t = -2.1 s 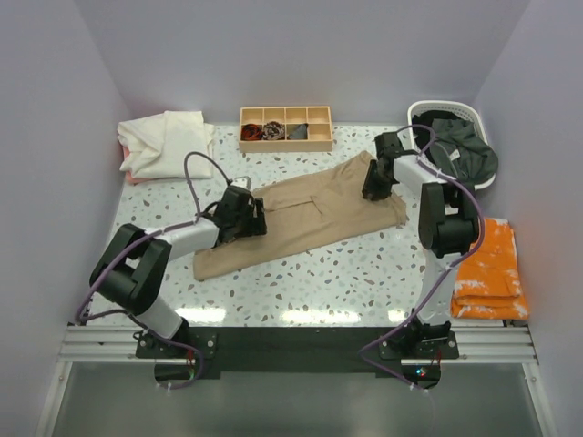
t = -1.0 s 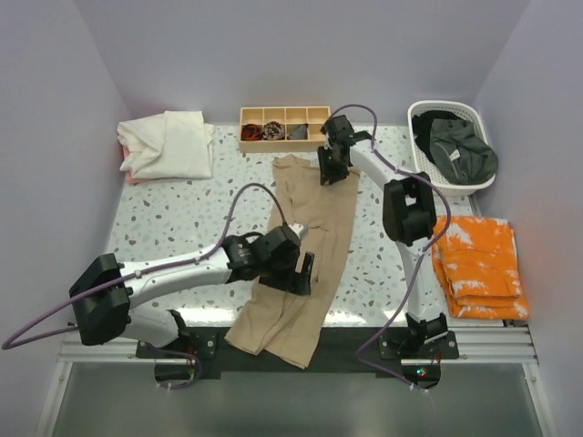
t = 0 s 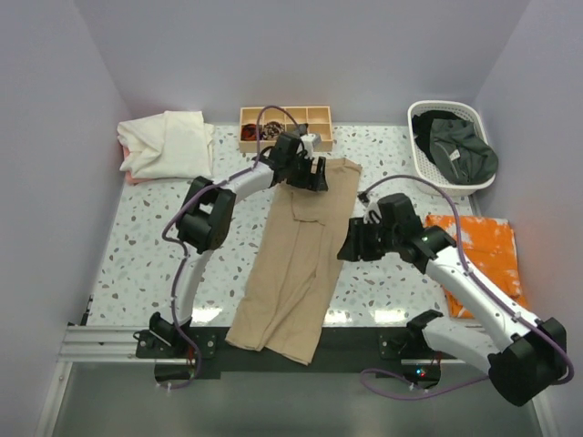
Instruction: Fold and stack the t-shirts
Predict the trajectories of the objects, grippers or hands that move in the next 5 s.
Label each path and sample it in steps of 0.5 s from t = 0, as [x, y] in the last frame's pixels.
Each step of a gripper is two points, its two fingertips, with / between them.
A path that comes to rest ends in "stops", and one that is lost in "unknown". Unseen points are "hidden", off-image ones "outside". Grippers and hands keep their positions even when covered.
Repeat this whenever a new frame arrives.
robot's left gripper: [309, 184]/[328, 188] [301, 171]/[318, 174] [300, 172]/[318, 174] [292, 180]/[310, 181] [290, 170]/[312, 171] [270, 227]/[295, 232] [250, 283]/[277, 283] [239, 326]/[268, 328] [248, 337]/[272, 339] [259, 341]/[266, 341] [261, 340]/[261, 340]
robot's right gripper: [338, 256]/[348, 255] [306, 312]/[316, 308] [307, 321]/[318, 318] [332, 326]/[344, 325] [334, 292]/[351, 291] [353, 303]/[372, 303] [359, 319]/[378, 320] [351, 323]/[370, 324] [351, 328]/[366, 329] [350, 333]/[361, 334] [356, 337]/[362, 338]

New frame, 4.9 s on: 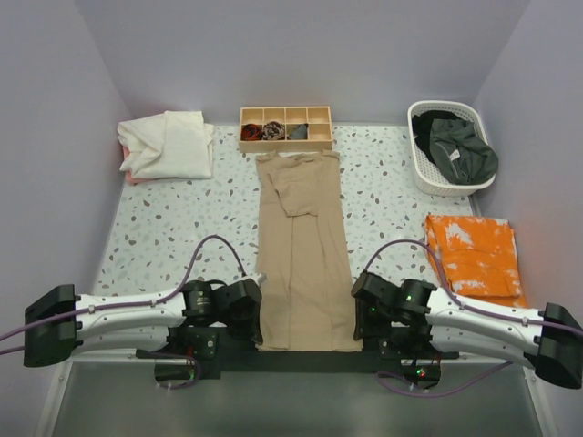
tan t-shirt: [302, 253] [302, 249] [302, 238] [302, 227] [302, 222] [302, 220] [302, 217] stops
robot's left gripper: [261, 340]/[262, 340] [265, 331]/[265, 331] [274, 302]/[274, 302] [274, 270]/[274, 270] [270, 253]/[270, 253] [267, 245]/[267, 245] [256, 238]/[272, 236] [262, 217]/[289, 217] [269, 254]/[293, 255] [268, 253]/[293, 253] [268, 236]/[294, 236]
robot's right gripper: [356, 337]/[363, 338] [351, 329]/[351, 329] [342, 295]/[342, 295] [348, 262]/[348, 262] [343, 246]/[343, 246] [343, 236]/[343, 236] [343, 226]/[348, 226] [332, 209]/[341, 209] [320, 248]/[329, 248] [318, 249]/[327, 248] [316, 239]/[325, 238]

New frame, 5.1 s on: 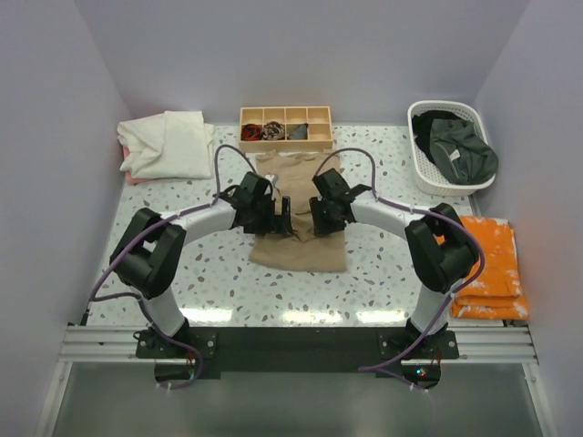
tan t-shirt: [300, 213] [298, 212] [298, 212] [298, 212] [298, 213] [302, 221] [308, 236] stops
robot's left gripper: [266, 232]/[292, 232] [264, 227]/[290, 225] [267, 212]/[293, 209] [264, 206]/[289, 198] [243, 227]/[269, 220] [256, 262]/[282, 259] [241, 298]/[266, 293] [258, 262]/[287, 261] [265, 250]/[291, 253] [279, 249]/[279, 249] [275, 244]/[275, 244]
robot's right gripper: [317, 233]/[326, 231] [321, 209]/[330, 208] [319, 206]/[329, 204] [315, 241]/[324, 239] [311, 242]/[319, 241] [316, 267]/[325, 266] [338, 291]/[348, 291] [334, 266]/[346, 265] [333, 282]/[344, 282] stops

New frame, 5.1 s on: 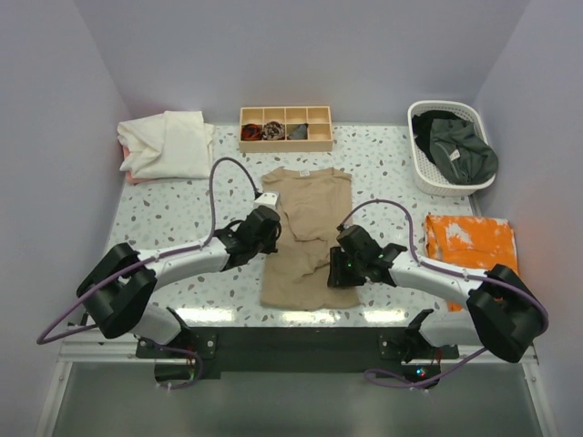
robot's left gripper: [273, 239]/[273, 239] [261, 237]/[261, 237] [248, 237]/[278, 238] [248, 267]/[276, 263] [262, 289]/[282, 285] [245, 286]/[269, 281] [240, 292]/[266, 287] [248, 290]/[273, 286] [258, 290]/[272, 289] [265, 294]/[265, 294] [270, 272]/[270, 272]
robot's right gripper: [329, 284]/[340, 284] [328, 284]/[338, 284] [332, 280]/[344, 279] [351, 275]/[367, 275] [353, 275]/[369, 275] [353, 278]/[370, 279] [352, 281]/[369, 283] [351, 282]/[368, 283] [344, 291]/[361, 294] [348, 298]/[353, 299] [348, 276]/[348, 276]

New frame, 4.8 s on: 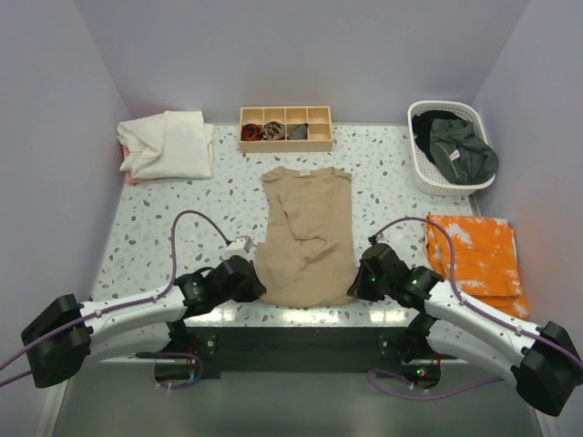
tan t-shirt: [308, 238] [308, 220] [307, 203] [305, 195] [306, 192] [306, 192] [306, 192] [309, 191] stops
robot's left gripper: [265, 289]/[265, 289] [269, 243]/[269, 243] [272, 192]/[272, 192] [261, 164]/[281, 160] [257, 156]/[281, 152] [290, 169]/[307, 167] [293, 149]/[309, 149] [269, 161]/[291, 162] [248, 163]/[273, 163] [254, 188]/[277, 188] [281, 191]/[294, 194]
robot's right gripper: [350, 292]/[350, 292] [346, 250]/[346, 250] [346, 195]/[346, 195] [339, 168]/[349, 170] [339, 150]/[352, 151] [313, 168]/[325, 170] [317, 162]/[328, 163] [334, 162]/[345, 164] [355, 148]/[368, 150] [356, 184]/[369, 187] [353, 207]/[365, 210]

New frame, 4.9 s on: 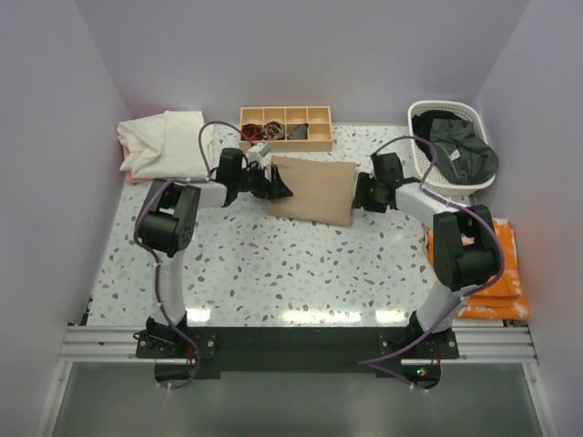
tan t-shirt: [312, 190] [314, 193] [308, 195] [295, 197] [245, 151] [186, 135] [172, 145] stops
robot's left gripper: [278, 190]/[293, 194] [289, 201]/[292, 202] [289, 223]/[290, 223] [272, 183]/[273, 184] [226, 119]/[227, 120] [161, 110]/[162, 110] [119, 132]/[149, 132] [112, 47]/[145, 48] [165, 139]/[182, 134] [148, 99]/[174, 96] [216, 115]/[249, 126]
robot's right gripper: [353, 205]/[366, 208] [343, 201]/[355, 204] [348, 222]/[360, 225] [357, 215]/[370, 217] [356, 218]/[369, 220] [352, 219]/[365, 221] [350, 223]/[362, 225] [351, 215]/[363, 217] [351, 221]/[364, 223] [352, 219]/[365, 221] [358, 210]/[372, 212]

